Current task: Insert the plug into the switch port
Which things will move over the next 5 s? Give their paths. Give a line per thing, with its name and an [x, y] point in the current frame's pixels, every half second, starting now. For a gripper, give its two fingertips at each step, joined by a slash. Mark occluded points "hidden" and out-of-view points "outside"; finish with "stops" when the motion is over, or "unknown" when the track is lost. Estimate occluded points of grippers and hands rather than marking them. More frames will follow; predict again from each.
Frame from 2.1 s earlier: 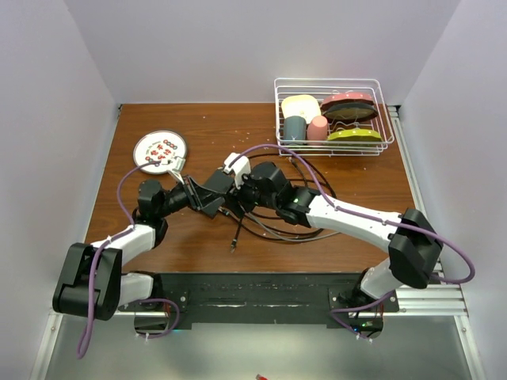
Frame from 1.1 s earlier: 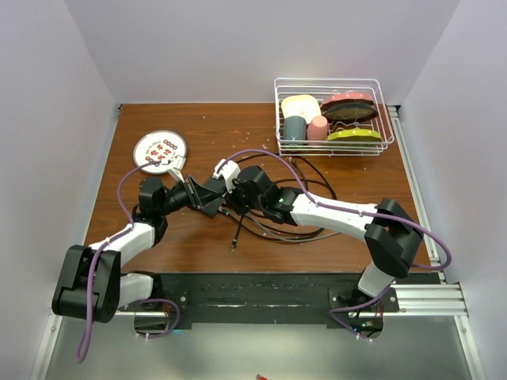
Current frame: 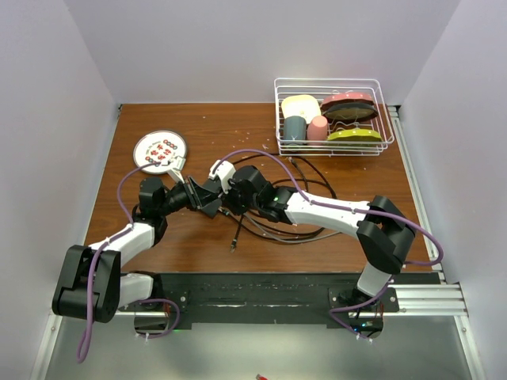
gray cable with plug: [288, 236] [288, 237] [288, 237] [288, 237] [291, 238] [295, 235] [296, 232] [297, 233] [296, 231] stops
robot's left gripper: [220, 194]/[220, 194] [219, 195]/[219, 195] [220, 195]/[220, 195] [208, 189]/[222, 189] [197, 175]/[216, 175] [199, 175]/[218, 174] [198, 174]/[216, 174] [199, 176]/[217, 176] [203, 175]/[217, 175] stops
robot's right gripper: [223, 204]/[226, 200] [223, 204]/[225, 201] [222, 203]/[223, 202] [224, 202]/[224, 202] [231, 201]/[232, 201] [244, 188]/[245, 188] [245, 193]/[245, 192] [248, 197]/[248, 196] [246, 197]/[246, 197] [241, 195]/[242, 195] [241, 195]/[242, 194]

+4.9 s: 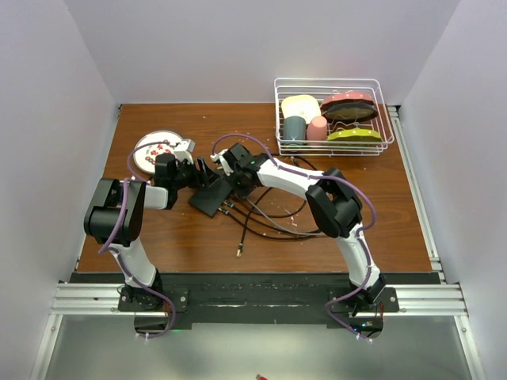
robot's left gripper: [206, 174]/[218, 175] [208, 176]/[219, 176] [210, 175]/[221, 176] [210, 175]/[221, 176] [210, 174]/[220, 176] [210, 173]/[219, 175] [212, 171]/[219, 173] [214, 170]/[220, 171] [216, 169]/[222, 171] [218, 169]/[224, 170] [220, 168]/[226, 170]

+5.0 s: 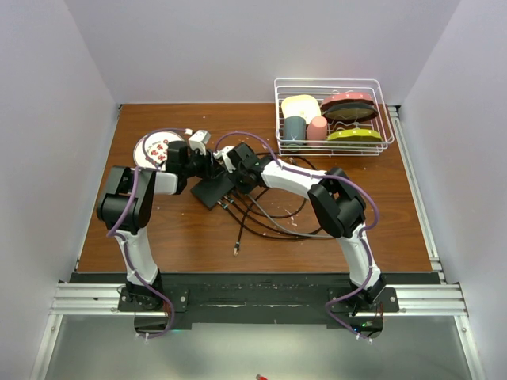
robot's left gripper: [219, 168]/[225, 170] [221, 167]/[227, 169] [224, 167]/[230, 169] [225, 167]/[230, 169] [227, 165]/[232, 167] [226, 164]/[232, 166] [227, 165]/[233, 168] [222, 174]/[231, 177] [216, 176]/[230, 179] [215, 180]/[229, 182] [215, 180]/[228, 183]
robot's right gripper: [241, 190]/[242, 189] [242, 189]/[243, 189] [244, 189]/[245, 188] [245, 188]/[245, 187] [247, 186]/[247, 185] [245, 183]/[246, 183] [247, 186]/[247, 186] [234, 172]/[241, 167] [237, 179]/[249, 170] [241, 187]/[255, 176] [248, 193]/[255, 188]

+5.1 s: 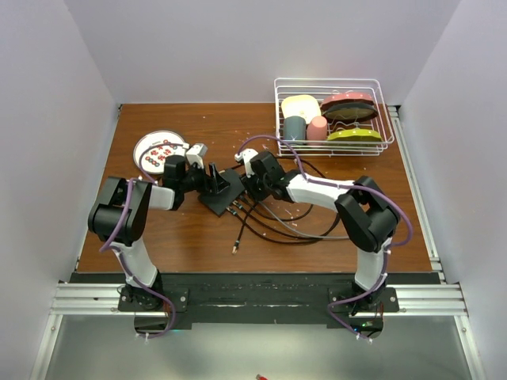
black network switch: [222, 192] [223, 192] [223, 189] [223, 188] [223, 185] [223, 182] [223, 181] [221, 184] [218, 189] stops
robot's left gripper: [216, 180]/[228, 183] [217, 180]/[226, 182] [218, 179]/[225, 180] [219, 176]/[225, 178] [220, 173]/[225, 175] [220, 170]/[226, 172] [221, 170]/[226, 172] [218, 171]/[230, 176] [206, 176]/[225, 179] [197, 158]/[218, 163] [180, 153]/[204, 156]
robot's right gripper: [249, 196]/[256, 191] [254, 197]/[254, 197] [253, 196]/[253, 195] [253, 193]/[253, 193] [253, 190]/[253, 190] [252, 188]/[252, 188] [252, 188]/[252, 188] [250, 190]/[252, 188] [245, 193]/[252, 186] [245, 179]/[262, 166] [255, 184]/[277, 169]

